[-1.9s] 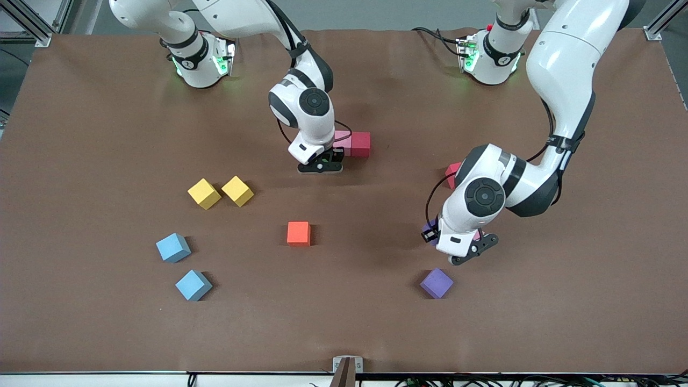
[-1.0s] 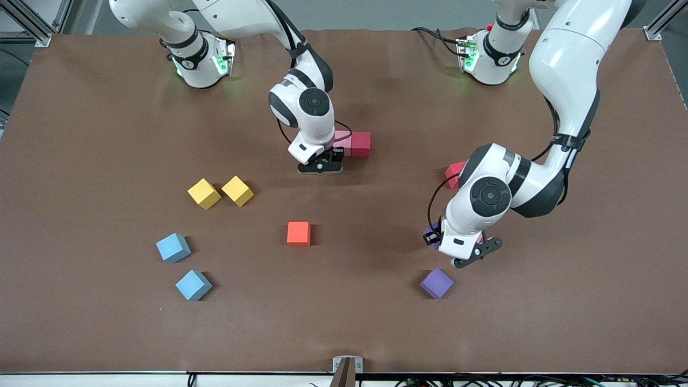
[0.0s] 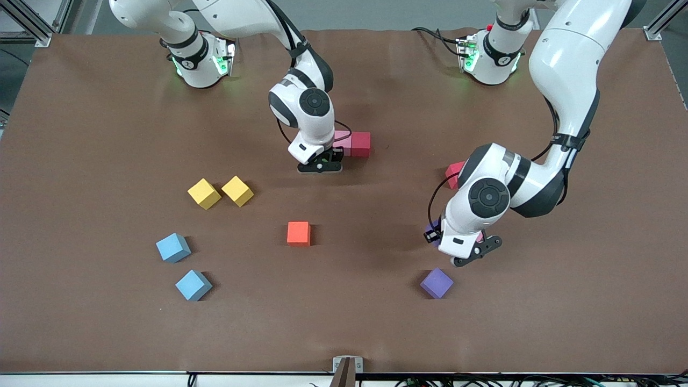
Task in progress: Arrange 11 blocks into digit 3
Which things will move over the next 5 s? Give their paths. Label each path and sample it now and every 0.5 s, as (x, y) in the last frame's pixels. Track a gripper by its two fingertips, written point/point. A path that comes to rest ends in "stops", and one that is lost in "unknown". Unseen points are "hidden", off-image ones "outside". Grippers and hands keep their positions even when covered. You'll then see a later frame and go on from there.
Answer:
robot's right gripper: (313, 165)/(330, 164) (310, 164)/(330, 164) (304, 165)/(331, 165) (306, 166)/(333, 166) (285, 170)/(313, 177) (215, 178)/(242, 196) (158, 199)/(178, 224) (146, 223)/(160, 248) (158, 237)/(170, 260) (165, 243)/(174, 257) (167, 237)/(180, 243)

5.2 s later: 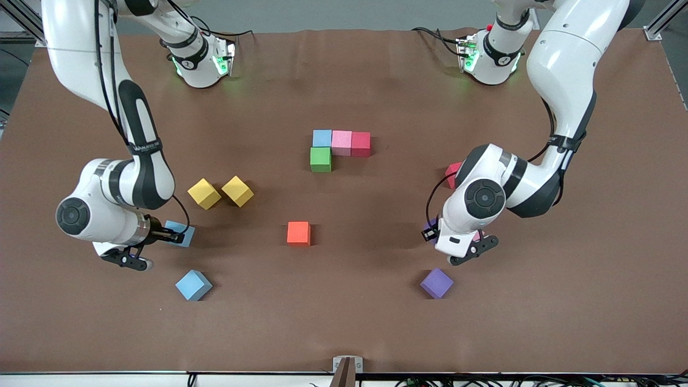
light blue block: (178, 234) (219, 222) (276, 205) (306, 190) hidden hidden hidden hidden hidden hidden hidden
robot's right gripper: (167, 234)/(182, 237) (206, 225)/(223, 224) (271, 206)/(287, 205) (300, 193)/(315, 193) (307, 188)/(322, 187) (310, 183)/(325, 183) stops

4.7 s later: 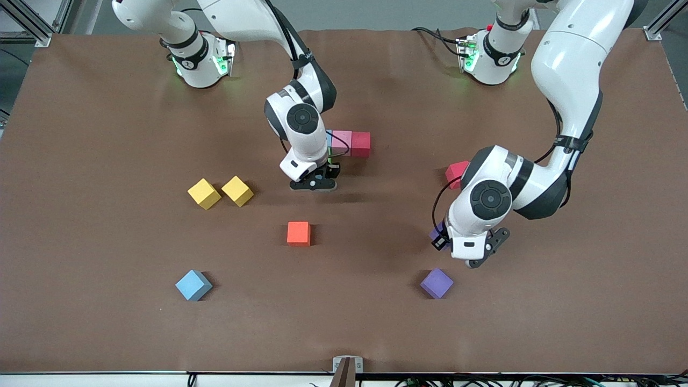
purple block: (443, 236) (442, 238) (440, 242) (439, 243) (438, 245) (437, 245) (437, 246) (437, 246) (437, 246) (424, 240) (385, 218)
robot's left gripper: (441, 240)/(454, 227) (443, 245)/(449, 228) (442, 251)/(444, 233) (441, 251)/(443, 234) (440, 253)/(443, 235) (441, 253)/(444, 236) (440, 254)/(443, 237) (440, 254)/(443, 237) (440, 255)/(443, 237) (426, 249)/(428, 231) (389, 227)/(389, 210)
robot's right gripper: (312, 180)/(327, 180) (313, 179)/(328, 179) (313, 177)/(328, 177) (313, 177)/(328, 177) (313, 178)/(327, 177) (312, 178)/(327, 178) (312, 178)/(327, 178) (308, 179)/(328, 179) (304, 179)/(331, 179) (293, 179)/(322, 180) (231, 187)/(261, 196)

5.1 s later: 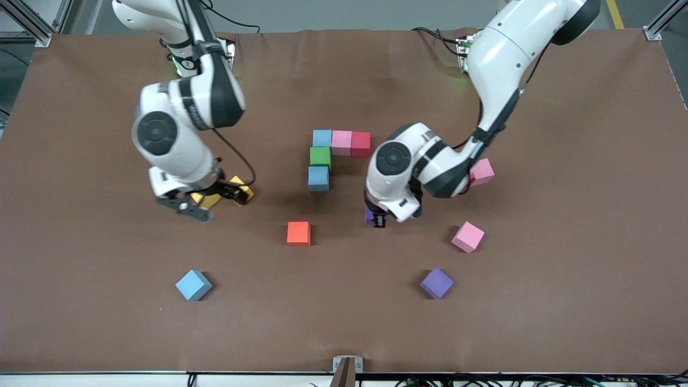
light blue block: (193, 285) (193, 285) (193, 285) (193, 285) (193, 285) (193, 285) (193, 285) (193, 285) (194, 285) (222, 272) (271, 241)
purple block: (376, 213) (349, 190) (338, 183) stops
robot's left gripper: (380, 221)/(380, 204) (352, 196)/(353, 180) (341, 189)/(343, 174) (341, 188)/(342, 173) (344, 190)/(344, 170) (346, 191)/(347, 166) (378, 211)/(383, 183) (413, 249)/(422, 221) (428, 271)/(441, 245) (434, 291)/(445, 265) (432, 294)/(442, 268)
robot's right gripper: (213, 189)/(243, 200) (158, 197)/(184, 215) (160, 222)/(184, 241) (136, 261)/(156, 284) (151, 277)/(171, 299) (167, 280)/(186, 302) (180, 278)/(198, 298) (184, 277)/(200, 294) (187, 280)/(198, 291) (211, 270)/(225, 278) (261, 239)/(278, 244)

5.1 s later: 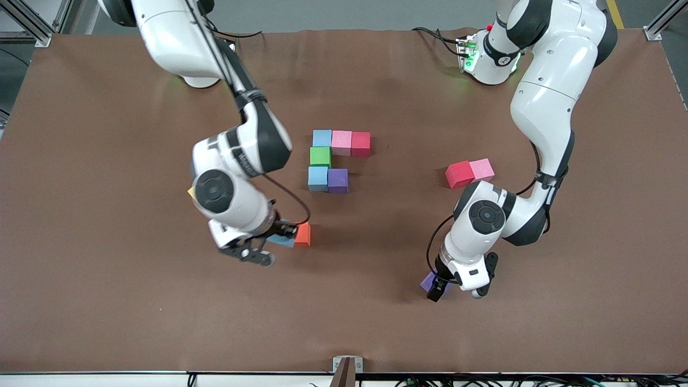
light blue block: (282, 234) (317, 211) (315, 200) (309, 201) (310, 199) (313, 197) stops
purple block: (436, 284) (436, 284) (436, 284) (437, 283) (430, 262) (404, 224) (382, 196) (375, 188) (370, 184) (368, 183) (364, 182)
robot's left gripper: (433, 294)/(443, 269) (433, 294)/(444, 269) (432, 292)/(443, 267) (434, 290)/(442, 273) (433, 270)/(435, 252) (402, 231)/(400, 213) (381, 197)/(378, 181) (376, 194)/(373, 178) (369, 189)/(367, 173) stops
robot's right gripper: (275, 229)/(292, 233) (311, 204)/(328, 206) (307, 198)/(323, 200) (301, 204)/(316, 206) (303, 201)/(319, 203) (306, 200)/(322, 201) stops

